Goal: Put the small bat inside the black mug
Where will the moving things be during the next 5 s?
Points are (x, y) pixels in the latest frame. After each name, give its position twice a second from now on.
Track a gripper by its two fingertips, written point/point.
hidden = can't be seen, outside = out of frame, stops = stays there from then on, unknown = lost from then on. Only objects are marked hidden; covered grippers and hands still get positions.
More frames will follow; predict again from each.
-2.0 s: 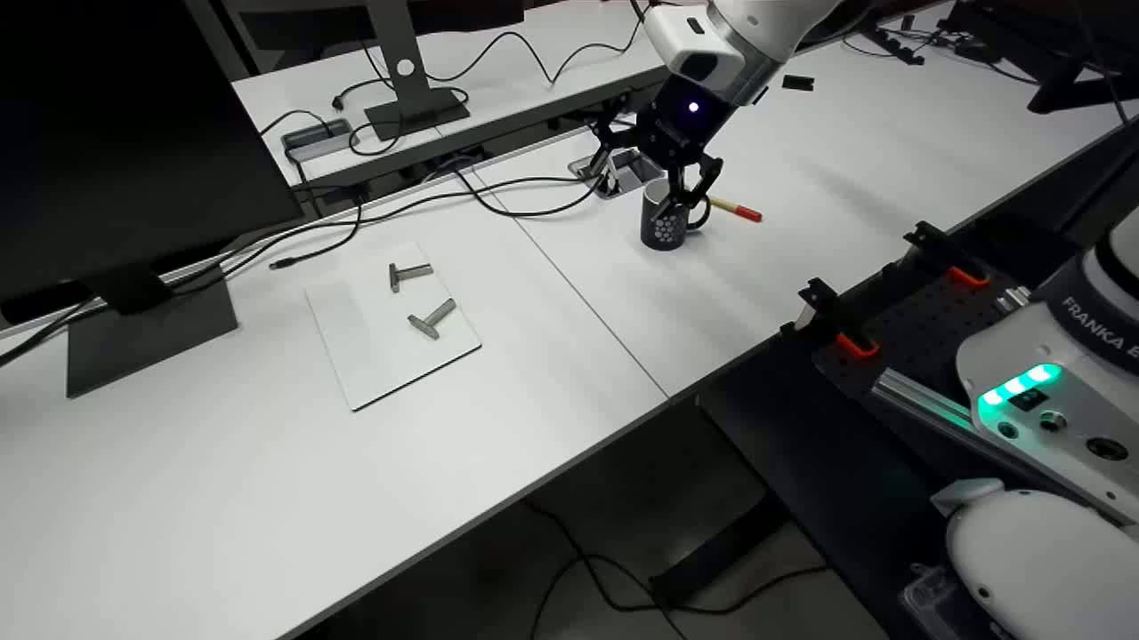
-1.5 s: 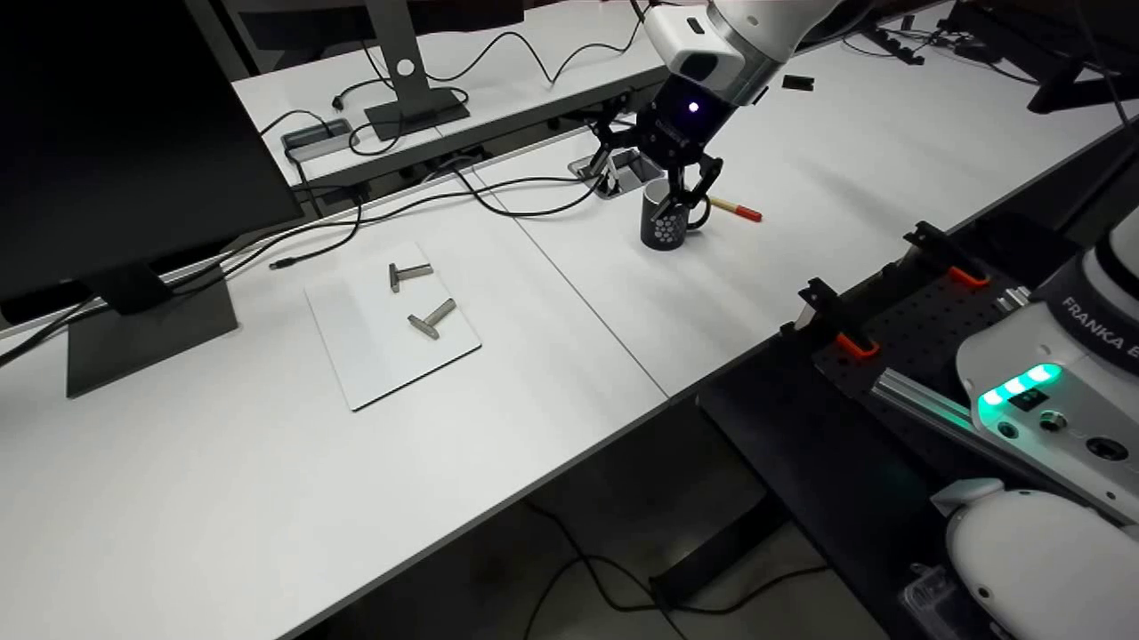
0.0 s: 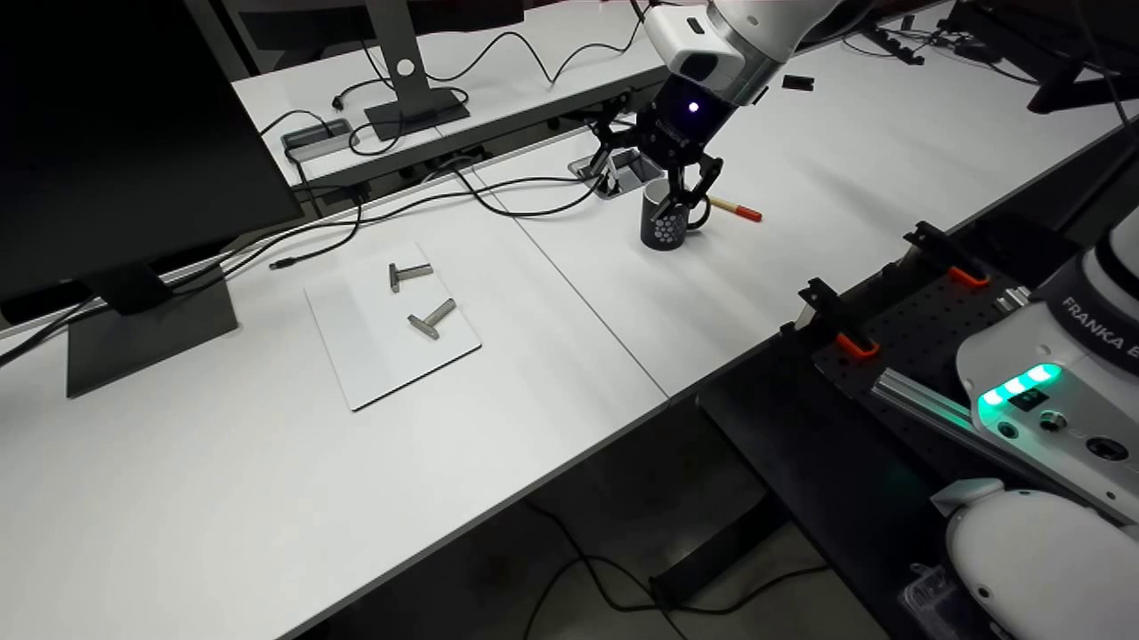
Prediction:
gripper: (596, 173)/(650, 215) (596, 173)/(650, 215) (596, 173)/(650, 215) (596, 173)/(650, 215) (596, 173)/(650, 215) (596, 173)/(650, 215) (596, 173)/(650, 215) (596, 173)/(650, 215) (596, 173)/(650, 215) (607, 167)/(654, 212) (627, 151)/(660, 200)

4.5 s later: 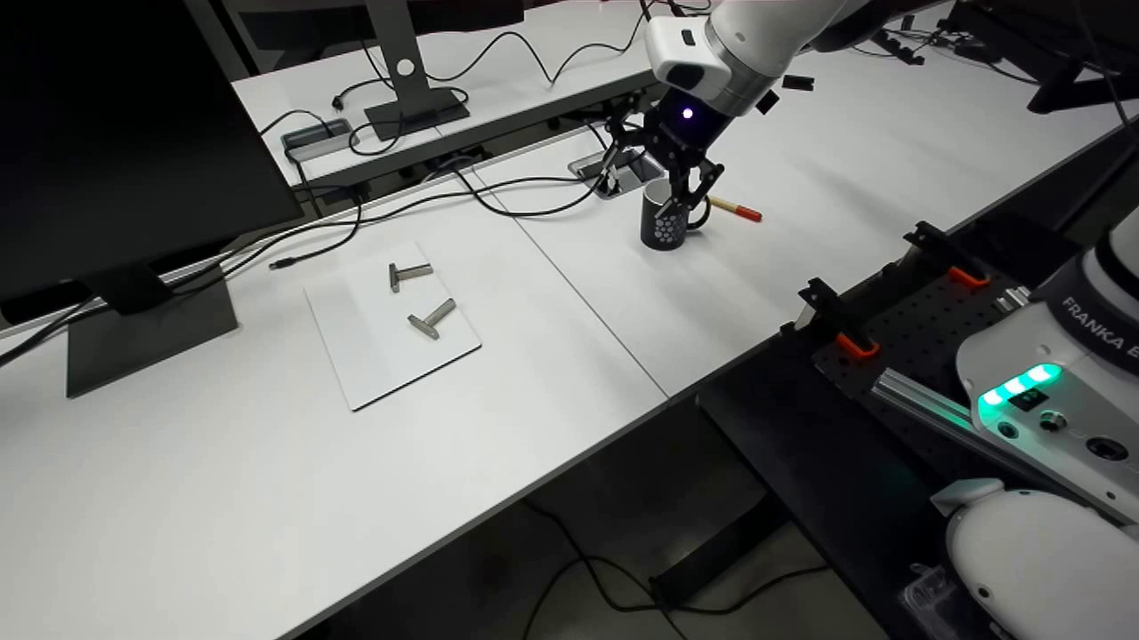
gripper: (609, 167)/(655, 212) (628, 149)/(660, 199) (665, 126)/(679, 178) (689, 122)/(696, 174) (704, 125)/(702, 175) (718, 99)/(706, 149) (738, 96)/(719, 145) (748, 97)/(724, 146) (772, 116)/(742, 161) (742, 148)/(712, 185) (746, 151)/(716, 188)

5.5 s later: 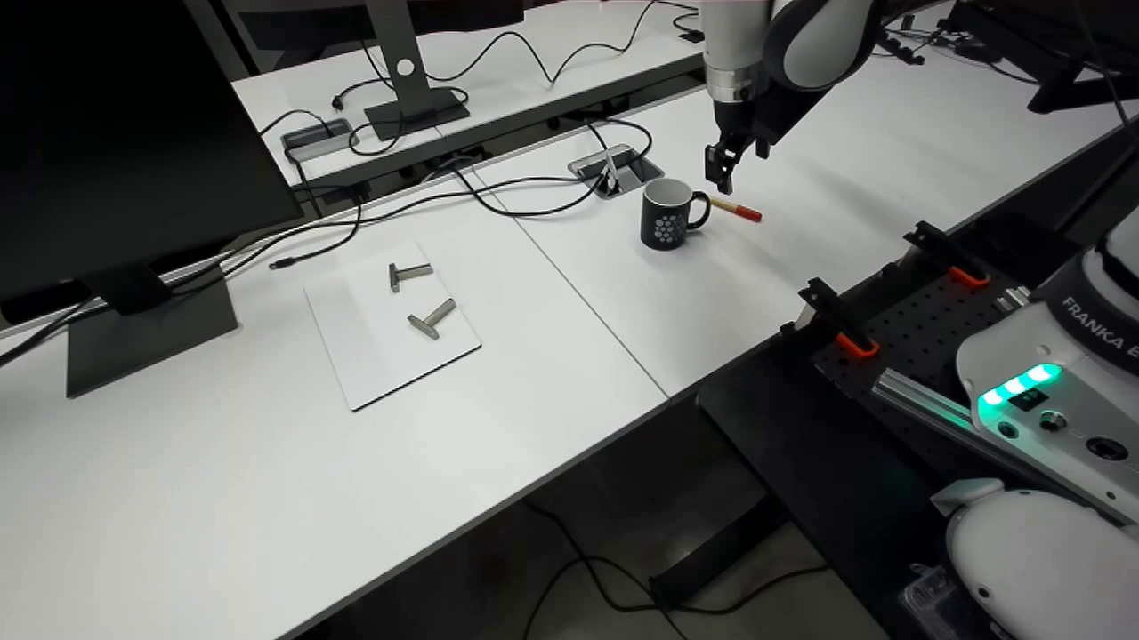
gripper: (761, 156)/(727, 190) (777, 150)/(740, 182) (754, 151)/(717, 177) (751, 154)/(714, 179) (768, 156)/(737, 183) (766, 160)/(752, 191) (749, 163)/(741, 195) (733, 160)/(721, 188) (726, 156)/(712, 181) (714, 164)/(699, 188) (712, 171)/(696, 193)

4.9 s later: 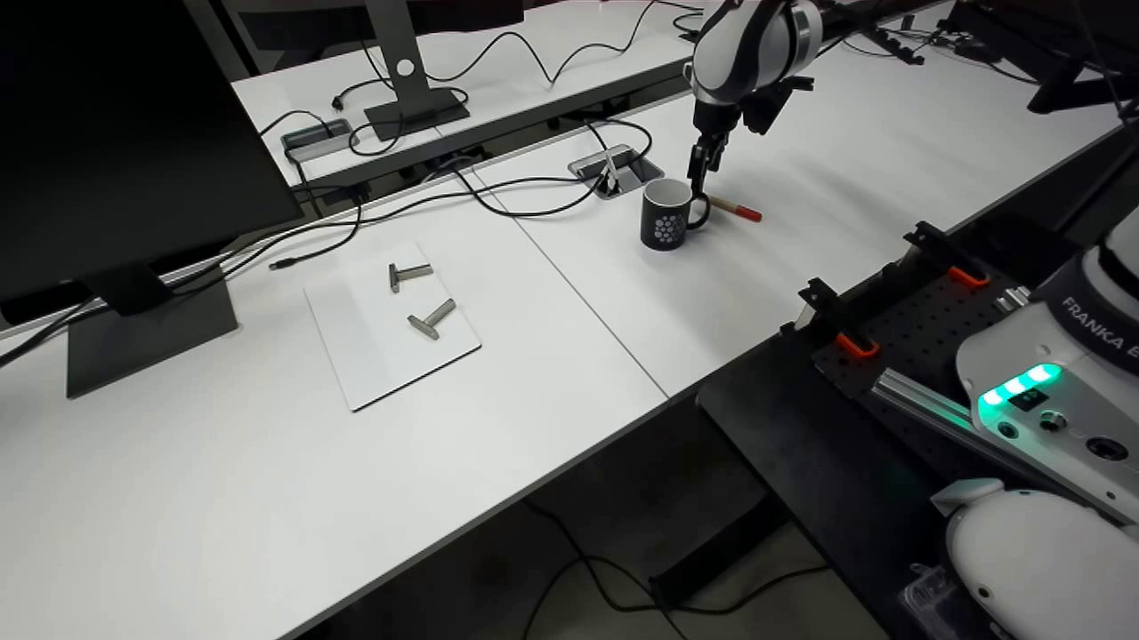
small wooden bat with red ends: (730, 206) (730, 206) (730, 206) (730, 206) (727, 201) (715, 191) (703, 183) (701, 175) (696, 167) (678, 158) (667, 153)
gripper: (713, 170)/(697, 193) (714, 178)/(697, 200) (716, 191)/(703, 206) (710, 196)/(707, 200) (704, 193)/(701, 195) (694, 179)/(692, 182) (683, 170)/(681, 173) (680, 158)/(679, 161) (681, 156)/(680, 159) (652, 137)/(651, 140) (651, 137)/(652, 139)

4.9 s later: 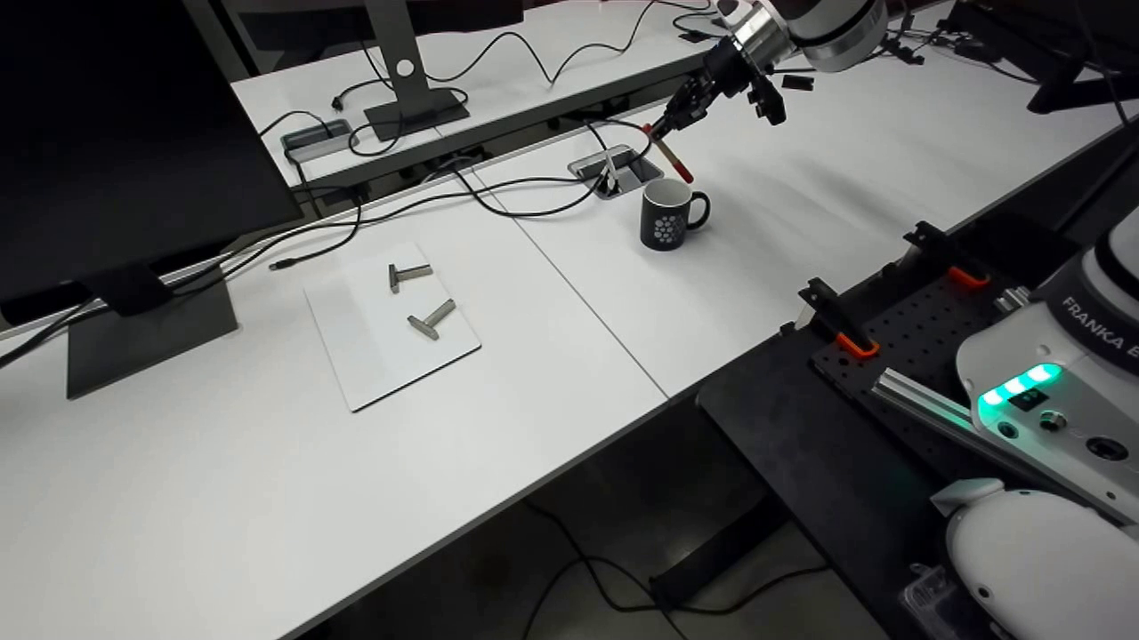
small wooden bat with red ends: (667, 153) (664, 150) (658, 138) (657, 147) (657, 153) (654, 154) (675, 194) (662, 208) stops
gripper: (651, 136)/(651, 138) (648, 132)/(649, 135) (642, 117)/(643, 120) (641, 126)/(644, 129) (640, 132)/(642, 135) (640, 132)/(642, 135) (638, 125)/(649, 138) (640, 112)/(654, 134) (640, 95)/(646, 123) (661, 50)/(657, 88) outside

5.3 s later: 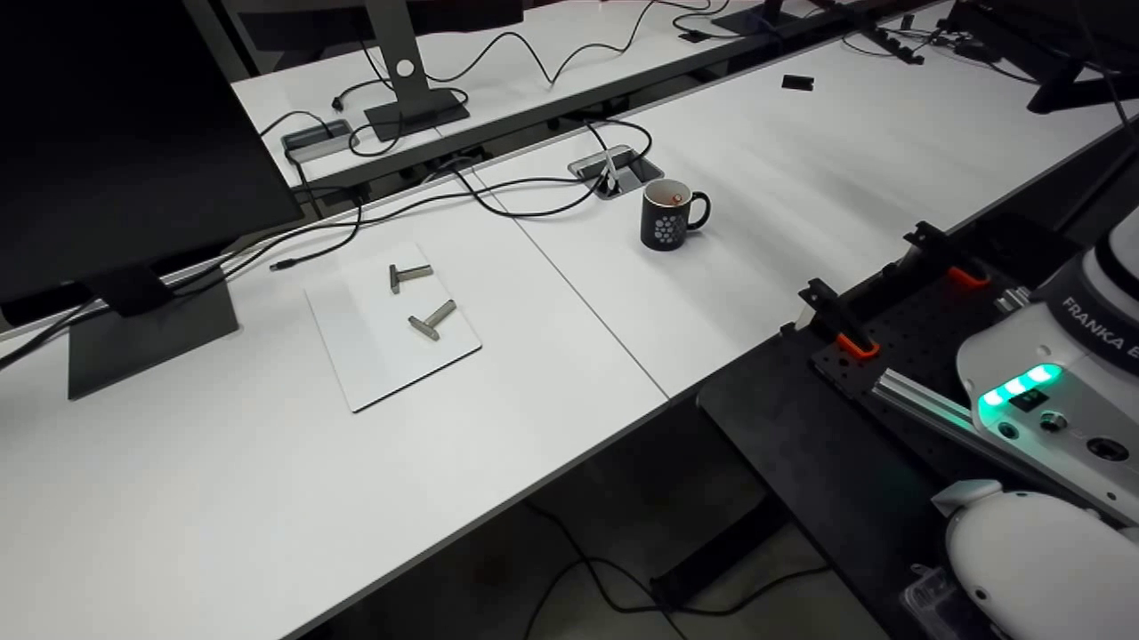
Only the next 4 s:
gripper: outside outside outside outside outside outside (689, 3)/(726, 49) (684, 31)/(724, 74) (683, 33)/(720, 78)

